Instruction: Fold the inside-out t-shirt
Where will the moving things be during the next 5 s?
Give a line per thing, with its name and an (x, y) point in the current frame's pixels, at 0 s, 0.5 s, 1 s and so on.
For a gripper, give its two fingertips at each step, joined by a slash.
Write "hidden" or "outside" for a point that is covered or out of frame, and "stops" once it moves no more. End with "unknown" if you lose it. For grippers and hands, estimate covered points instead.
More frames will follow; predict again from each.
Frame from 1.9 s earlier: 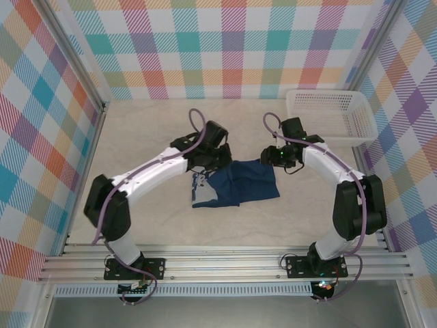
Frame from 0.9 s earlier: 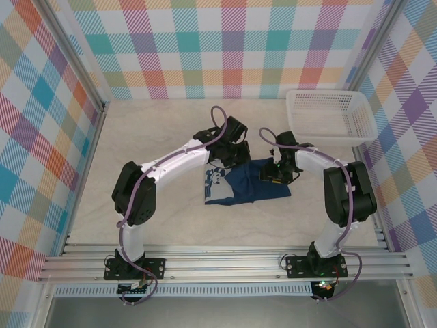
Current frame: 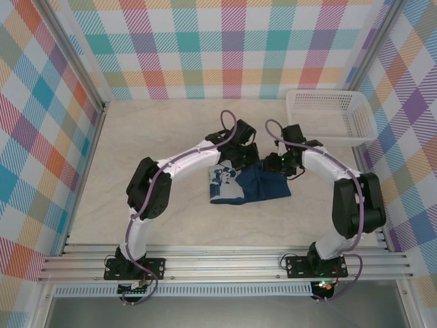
robot's left gripper: (256, 162)/(257, 162) (265, 163)/(277, 159) (223, 163)/(236, 160) (216, 178)/(229, 175) (214, 181)/(227, 179) (220, 179)/(234, 179) (218, 181)/(231, 181) (217, 188)/(230, 189) (227, 200)/(239, 202) (236, 177)/(249, 180) (220, 192)/(232, 195)
robot's right gripper: (266, 169)/(276, 171) (282, 169)/(293, 172) (257, 184)/(274, 187) (276, 179)/(289, 182) (283, 169)/(298, 175) (274, 153)/(286, 157) (279, 153)/(280, 153) (277, 143)/(277, 143) (272, 146)/(280, 147) (271, 175)/(280, 178) (262, 169)/(271, 171)

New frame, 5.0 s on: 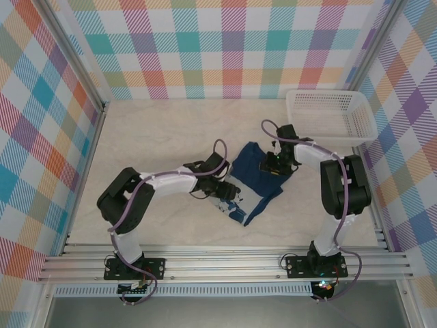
navy t-shirt: (253, 183) (240, 189) (240, 189) (240, 189) (240, 189) (242, 185) (237, 167) (232, 154) (234, 178) (235, 184) (235, 185)
robot's left gripper: (220, 191)/(232, 195) (221, 203)/(233, 208) (211, 163)/(227, 163) (219, 167)/(230, 167) (223, 168)/(227, 167) (227, 167)/(228, 167) (220, 121)/(220, 121) (214, 167)/(214, 167) (215, 183)/(216, 183) (207, 186)/(213, 186) (211, 177)/(222, 177)
robot's right gripper: (262, 169)/(271, 172) (235, 157)/(244, 157) (257, 158)/(272, 161) (255, 168)/(268, 171) (251, 169)/(257, 171) (250, 167)/(251, 167) (241, 115)/(242, 115) (246, 161)/(247, 161) (246, 172)/(247, 172) (249, 176)/(254, 176) (241, 163)/(248, 163)

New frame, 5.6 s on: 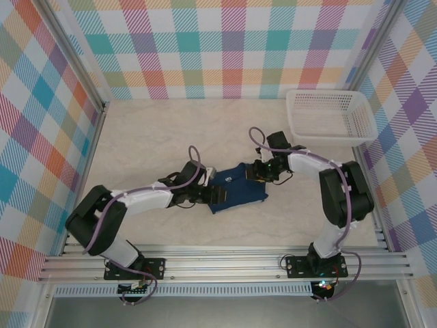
navy t-shirt: (236, 187) (236, 187) (236, 187) (237, 187) (243, 184) (234, 178) (190, 151) (161, 134) (156, 133) (151, 132) (148, 132)
robot's left gripper: (213, 196)/(224, 197) (199, 198)/(216, 194) (201, 201)/(214, 195) (204, 198)/(215, 194) (225, 188)/(232, 186) (218, 181)/(220, 181) (170, 140)/(172, 140) (136, 130)/(138, 130) (121, 124)/(136, 128) (115, 153)/(140, 144) (129, 166)/(152, 160)
robot's right gripper: (248, 177)/(255, 178) (252, 182)/(263, 184) (249, 186)/(258, 187) (249, 186)/(257, 188) (249, 186)/(257, 188) (254, 178)/(265, 179) (252, 163)/(263, 163) (248, 166)/(259, 166) (250, 164)/(262, 163) (273, 159)/(298, 156) (289, 169)/(313, 168)

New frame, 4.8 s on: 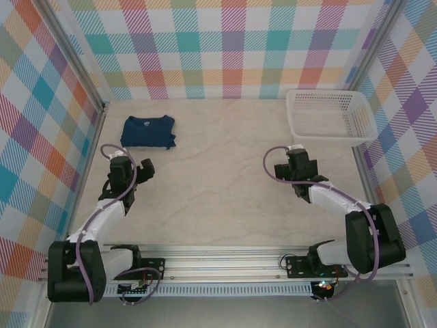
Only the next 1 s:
robot's left gripper: (123, 171)/(146, 163) (135, 164)/(157, 160) (137, 161)/(160, 158)
robot's right gripper: (282, 167)/(306, 164) (292, 160)/(316, 160) (289, 158)/(312, 159)

